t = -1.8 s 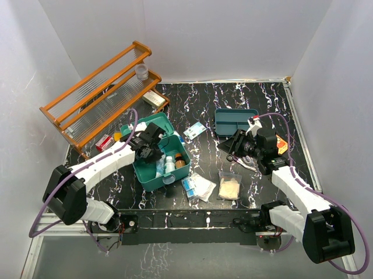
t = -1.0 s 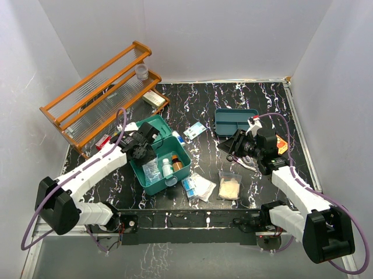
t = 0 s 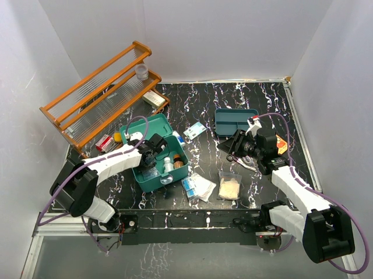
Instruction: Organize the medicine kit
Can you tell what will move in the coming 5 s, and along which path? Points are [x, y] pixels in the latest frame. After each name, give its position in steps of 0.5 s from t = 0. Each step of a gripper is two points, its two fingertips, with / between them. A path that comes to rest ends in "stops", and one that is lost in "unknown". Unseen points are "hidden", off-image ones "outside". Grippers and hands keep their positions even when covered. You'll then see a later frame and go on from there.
bag of blue wipes: [190, 188] [190, 188] [190, 188] [190, 188] [187, 188] [188, 188] [189, 188] [188, 189] [196, 180] [201, 174] [202, 172]
white gauze packet: [202, 187] [202, 187] [202, 187] [202, 187] [199, 188] [199, 187] [199, 187] [198, 187] [204, 180] [211, 174] [212, 173]
robot's left gripper: [143, 168]/[146, 167] [145, 158]/[150, 156] [145, 157]/[154, 154] [150, 150]/[161, 148] [155, 150]/[166, 149] [160, 147]/[173, 147] [156, 138]/[170, 136] [153, 134]/[167, 132] [153, 133]/[168, 131] [155, 130]/[170, 129] [155, 129]/[170, 128]
robot's right gripper: [219, 145]/[222, 146] [219, 145]/[223, 147] [214, 151]/[222, 153] [202, 173]/[211, 172] [196, 183]/[199, 182] [207, 171]/[207, 171] [194, 171]/[201, 167] [193, 185]/[198, 182] [200, 172]/[200, 172] [202, 165]/[210, 161] [203, 162]/[208, 160]

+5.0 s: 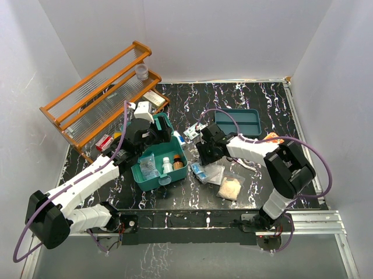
bag of blue wipes: [202, 171] [206, 159] [207, 134] [183, 114] [173, 106] [160, 116] [157, 121] [157, 123] [157, 132] [154, 153] [151, 165]
robot's left gripper: [156, 129]/[170, 128] [156, 129]/[171, 128] [156, 124]/[171, 122] [156, 121]/[168, 114] [158, 107]/[161, 101] [156, 122]/[156, 118] [153, 120]/[152, 121] [151, 120]/[151, 121] [153, 130]/[153, 130] [154, 158]/[154, 158] [152, 162]/[153, 162]
robot's right gripper: [203, 163]/[207, 161] [206, 152]/[206, 152] [201, 123]/[201, 123] [177, 99]/[177, 99] [167, 93]/[167, 93] [154, 103]/[154, 103] [152, 106]/[152, 106] [155, 108]/[155, 108] [164, 112]/[173, 117] [189, 132]/[200, 136] [187, 134]/[200, 136]

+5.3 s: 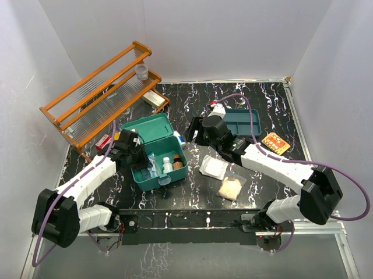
white gauze packet: [213, 167] [213, 167] [213, 167] [213, 167] [213, 167] [213, 167] [212, 167] [210, 160] [207, 148] [208, 137] [210, 130]
robot's left gripper: [150, 165]/[151, 165] [142, 159]/[148, 157] [148, 159]/[151, 158] [144, 166]/[149, 164] [144, 163]/[151, 160] [147, 149]/[157, 146] [151, 143]/[161, 141] [152, 142]/[162, 140] [148, 142]/[160, 141] [153, 142]/[167, 142] [170, 147]/[180, 145]
robot's right gripper: [185, 133]/[198, 135] [184, 134]/[196, 136] [187, 134]/[200, 137] [190, 137]/[202, 140] [193, 140]/[207, 142] [216, 153]/[230, 153] [218, 163]/[226, 162] [219, 160]/[219, 160] [217, 144]/[217, 144] [219, 127]/[219, 127] [221, 135]/[221, 135]

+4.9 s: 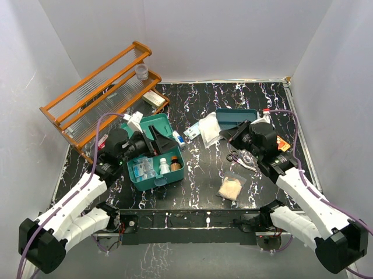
white gauze packet: [210, 130] [204, 135] [203, 133] [195, 128] [176, 130] [163, 149] [152, 161] [148, 164] stops
robot's left gripper: [167, 145]/[177, 143] [188, 148]/[199, 145] [197, 132]/[206, 131] [199, 134]/[199, 133] [173, 128]/[173, 128] [160, 156]/[161, 155] [151, 160]/[152, 159] [147, 166]/[147, 166] [140, 169]/[146, 166] [145, 156]/[151, 153] [148, 164]/[155, 162]
robot's right gripper: [221, 132]/[221, 132] [217, 139]/[217, 139] [215, 137]/[215, 137] [212, 132]/[216, 135] [216, 127]/[227, 131] [215, 131]/[227, 135] stops

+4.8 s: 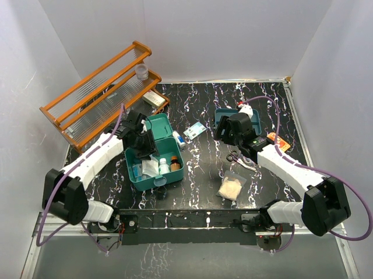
white gauze packet: [150, 167] [147, 167] [144, 168] [144, 169] stops
bag of beige gloves: [231, 187] [231, 187] [231, 187] [231, 187] [231, 187] [231, 187] [231, 187] [231, 187] [231, 187] [232, 187] [216, 143]
robot's left gripper: [152, 158]/[158, 156] [140, 170]/[148, 168] [136, 171]/[141, 169] [142, 165]/[149, 163] [138, 170]/[142, 169] [137, 172]/[141, 170] [140, 160]/[147, 157] [143, 132]/[154, 129] [149, 131]/[161, 129] [154, 126]/[166, 126] [165, 131]/[179, 133]
robot's right gripper: [216, 133]/[228, 136] [216, 132]/[229, 135] [217, 132]/[229, 135] [217, 132]/[229, 135] [217, 134]/[230, 137] [217, 134]/[230, 137] [228, 138]/[242, 143] [238, 158]/[252, 162] [237, 182]/[246, 185] [236, 187]/[236, 187] [222, 145]/[222, 145]

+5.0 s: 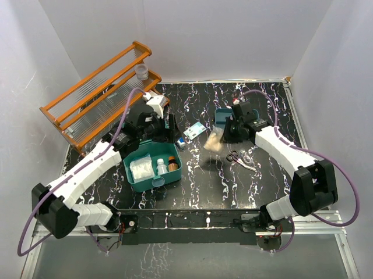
bag of beige gloves: [214, 139] [202, 123] [197, 121] [183, 126] [157, 145] [146, 163] [143, 168] [143, 169] [141, 170] [139, 171] [137, 171]
robot's left gripper: [167, 133]/[181, 134] [186, 129]/[197, 132] [190, 126]/[191, 126] [181, 132]/[181, 132] [153, 153]/[154, 153] [147, 169]/[147, 169] [142, 173]/[143, 173] [132, 170]/[139, 164] [135, 169]/[144, 163] [136, 171]/[146, 165] [130, 173]/[141, 166]
robot's right gripper: [221, 141]/[221, 141] [204, 119]/[204, 119] [201, 121]/[201, 121] [200, 120]/[205, 120] [201, 126]/[207, 127] [201, 129]/[207, 130] stops

